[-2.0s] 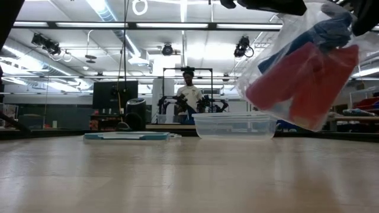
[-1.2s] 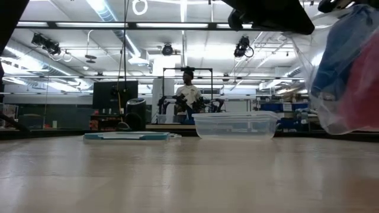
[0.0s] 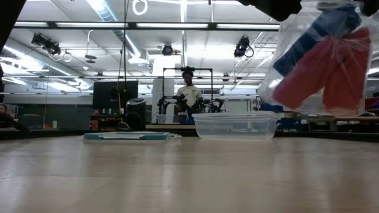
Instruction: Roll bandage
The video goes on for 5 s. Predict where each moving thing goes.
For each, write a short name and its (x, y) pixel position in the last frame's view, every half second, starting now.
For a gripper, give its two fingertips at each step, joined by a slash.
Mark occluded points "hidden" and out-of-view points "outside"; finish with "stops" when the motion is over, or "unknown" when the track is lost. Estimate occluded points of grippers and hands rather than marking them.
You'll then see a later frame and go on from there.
clear plastic bag of bandage rolls: (321, 59) (370, 77) (361, 78) (356, 79) (351, 80) (345, 89) (344, 93) (337, 91) (330, 88) (330, 87) (339, 88)
robot's left gripper: (296, 7)/(296, 8) (285, 6)/(301, 9) (298, 27)/(318, 17) (291, 56)/(307, 46) (295, 55)/(302, 50) (300, 52)/(300, 52) (295, 59)/(295, 59) (299, 41)/(299, 41) (295, 44)/(295, 44) (296, 43)/(296, 43) (289, 50)/(289, 50)

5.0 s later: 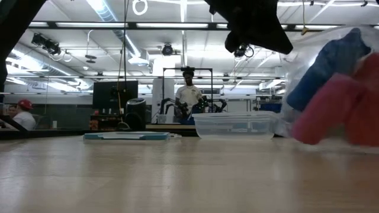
clear plastic bag of bandage rolls: (339, 88) (348, 70) (341, 49) (349, 61) (356, 73) (334, 72) (305, 67) (276, 62) (270, 64) (264, 68) (257, 70)
robot's left gripper: (289, 50)/(289, 50) (295, 36)/(295, 36) (286, 24)/(286, 24) (311, 22)/(311, 22) (304, 42)/(304, 41) (297, 2)/outside outside (292, 15)/(306, 3) (290, 18)/(295, 15) (288, 22)/(288, 22) (288, 21)/(289, 20)
robot's right gripper: outside outside outside outside outside outside (332, 27)/(332, 27) (295, 24)/(295, 24) (294, 24)/(294, 24) (310, 33)/(310, 33) (306, 26)/(302, 29)

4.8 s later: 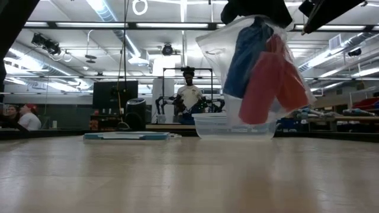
clear plastic bag of bandage rolls: (256, 71) (258, 69) (256, 71) (256, 73) (255, 73) (256, 73) (273, 59) (271, 59) (265, 61) (254, 67) (241, 74)
robot's left gripper: (286, 23)/(287, 23) (289, 20)/(290, 20) (288, 22)/(289, 21) (288, 21)/(289, 21) (290, 20)/(291, 19) (290, 20)/(291, 19) (301, 4)/(302, 3) (298, 8)/(300, 7) (296, 11)/(297, 11) (294, 13)/(295, 12) (278, 30)/(279, 30)
robot's right gripper: (308, 31)/(308, 31) (299, 16)/(291, 22) (291, 18)/(290, 19) (294, 22)/(290, 25) (292, 27)/(290, 28) (290, 29)/(290, 29) (301, 46)/(297, 48) (306, 15)/(296, 23) (296, 14)/(291, 18) (294, 17)/(294, 17) (299, 20)/(299, 20)

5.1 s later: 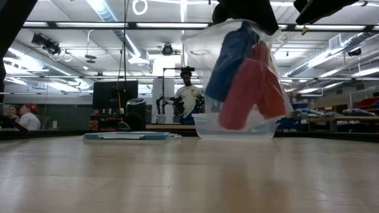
clear plastic bag of bandage rolls: (239, 76) (244, 67) (249, 58) (253, 49) (261, 50) (268, 52) (275, 53) (290, 51) (295, 51) (286, 52) (278, 53)
robot's left gripper: (273, 32)/(274, 31) (285, 19)/(286, 18) (292, 10)/(294, 9) (299, 1)/(300, 0) (294, 6)/(296, 5) outside outside outside outside outside outside
robot's right gripper: (301, 21)/(301, 21) (287, 34)/(281, 39) (290, 40)/(283, 45) (289, 46)/(283, 51) (302, 37)/(302, 37) (326, 47)/(318, 54) (302, 7)/(291, 21) (292, 16)/(292, 17) (308, 9)/(307, 10) (311, 5)/(301, 16) (295, 8)/(289, 15)

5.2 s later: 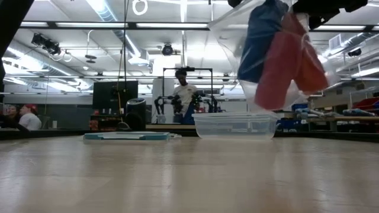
clear plastic bag of bandage rolls: (274, 53) (306, 60) (316, 62) (317, 62) (317, 62) (317, 61) (317, 60) (314, 71) (306, 100) (299, 123) (296, 124)
robot's left gripper: outside (298, 1)/outside (290, 11)/(291, 10) (284, 16)/(285, 15) (281, 16)/(282, 14) (277, 16)/(279, 14) (267, 22)/(268, 20) (249, 30)/(249, 30) (245, 26)/(248, 22) (211, 33)/(212, 25) (181, 103)/(182, 101)
robot's right gripper: (293, 8)/(292, 8) (301, 3)/(301, 3) (304, 1)/(304, 1) outside outside outside outside outside (320, 7)/(311, 15) (335, 6)/(321, 17) outside/(368, 56)

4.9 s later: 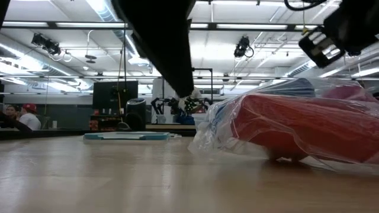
clear plastic bag of bandage rolls: (299, 123) (284, 126) (278, 120) (277, 120) (277, 120) (277, 120) (277, 120) (284, 115) (309, 96) (311, 76) (310, 69)
robot's left gripper: (184, 92)/(185, 89) (188, 143)/(191, 145) (255, 113)/(263, 112) (249, 103)/(255, 106) (247, 91)/(250, 97) (265, 89)/(271, 102) (258, 113)/(263, 129) (266, 102)/(267, 103) (293, 46)/(293, 46) (290, 8)/(290, 8) (288, 10)/(288, 10)
robot's right gripper: (369, 27)/(347, 41) (355, 98)/(338, 105) (312, 110)/(308, 112) (339, 48)/(328, 51) (326, 61)/(317, 63) (323, 59)/(314, 62) (323, 59)/(314, 61) (321, 49)/(312, 52) outside/(300, 6) outside/(294, 8) (292, 15)/(291, 15)

